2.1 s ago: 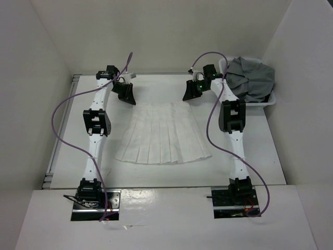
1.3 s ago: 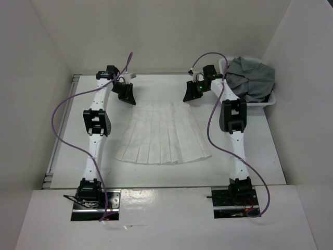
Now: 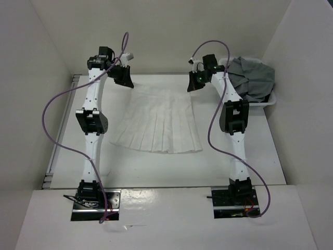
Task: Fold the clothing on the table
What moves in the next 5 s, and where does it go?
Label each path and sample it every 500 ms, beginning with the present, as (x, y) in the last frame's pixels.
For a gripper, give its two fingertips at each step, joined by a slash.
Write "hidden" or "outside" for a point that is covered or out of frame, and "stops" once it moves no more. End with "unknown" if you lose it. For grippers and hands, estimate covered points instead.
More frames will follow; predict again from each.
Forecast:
white pleated skirt: (159, 121) (158, 116) (158, 111) (159, 117) (161, 126) (162, 129) (163, 126) (164, 132) (164, 145) (162, 152) (160, 156)
robot's left gripper: (133, 87)/(133, 87) (131, 82)/(132, 82) (125, 82)/(125, 82) (122, 91)/(122, 91) (126, 103)/(126, 103) (127, 92)/(127, 92) (130, 100)/(130, 100) (126, 108)/(126, 108) (127, 130)/(127, 130) (124, 143)/(125, 148) (114, 124)/(125, 139)
robot's right gripper: (188, 91)/(188, 91) (190, 72)/(190, 72) (183, 80)/(183, 80) (182, 86)/(182, 86) (188, 102)/(188, 102) (190, 93)/(190, 93) (193, 93)/(193, 93) (195, 97)/(195, 97) (195, 122)/(195, 122) (199, 146)/(200, 136) (182, 152)/(185, 138)

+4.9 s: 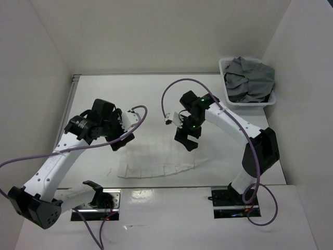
white pleated skirt: (160, 156) (161, 156) (160, 153) (157, 144) (160, 135) (162, 127) stops
robot's left gripper: (117, 128)/(125, 144) (99, 120)/(116, 126) (98, 122)/(115, 126) (96, 121)/(114, 124) (96, 121)/(114, 125) (109, 120)/(124, 124) (120, 122)/(130, 122) (124, 119)/(133, 117) (123, 115)/(131, 113) (127, 116)/(134, 114) (132, 121)/(132, 121)
robot's right gripper: (189, 151)/(191, 136) (168, 161)/(175, 148) (163, 157)/(174, 145) (158, 141)/(169, 130) (164, 127)/(173, 115) (168, 128)/(174, 115) (171, 134)/(177, 121) (172, 130)/(179, 116) (172, 131)/(179, 117) (172, 130)/(180, 117) (175, 130)/(183, 116)

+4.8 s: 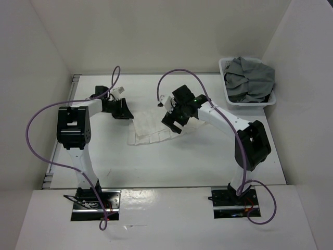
white pleated skirt: (161, 126) (161, 125) (162, 124) (162, 124) (162, 124) (162, 124) (162, 124) (162, 124) (162, 125) (159, 125) (154, 127)
robot's left gripper: (130, 118)/(134, 118) (130, 124)/(130, 124) stops
robot's right gripper: (173, 131)/(180, 117) (192, 113)/(203, 104) (193, 118)/(203, 112) (196, 112)/(205, 107) (193, 115)/(201, 110) (190, 115)/(197, 112) (188, 116)/(194, 114) (189, 116)/(191, 115) (190, 116)/(190, 116) (188, 108)/(188, 108) (161, 107)/(161, 107)

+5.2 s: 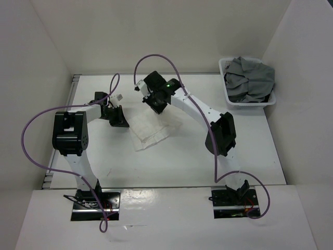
robot's left gripper: (129, 126)/(129, 126) (129, 126)/(129, 126) (129, 126)/(129, 126) (129, 126)/(129, 126) (123, 125)/(125, 124) (94, 105)/(107, 104) (86, 118)/(103, 119) (70, 123)/(90, 121) stops
robot's right gripper: (156, 112)/(156, 112) (148, 127)/(148, 127) (141, 125)/(141, 125) (131, 136)/(136, 129) (126, 130)/(133, 117) (169, 121)/(180, 107) (218, 113)/(236, 109) (231, 115)/(250, 115) (234, 114)/(254, 114) stops

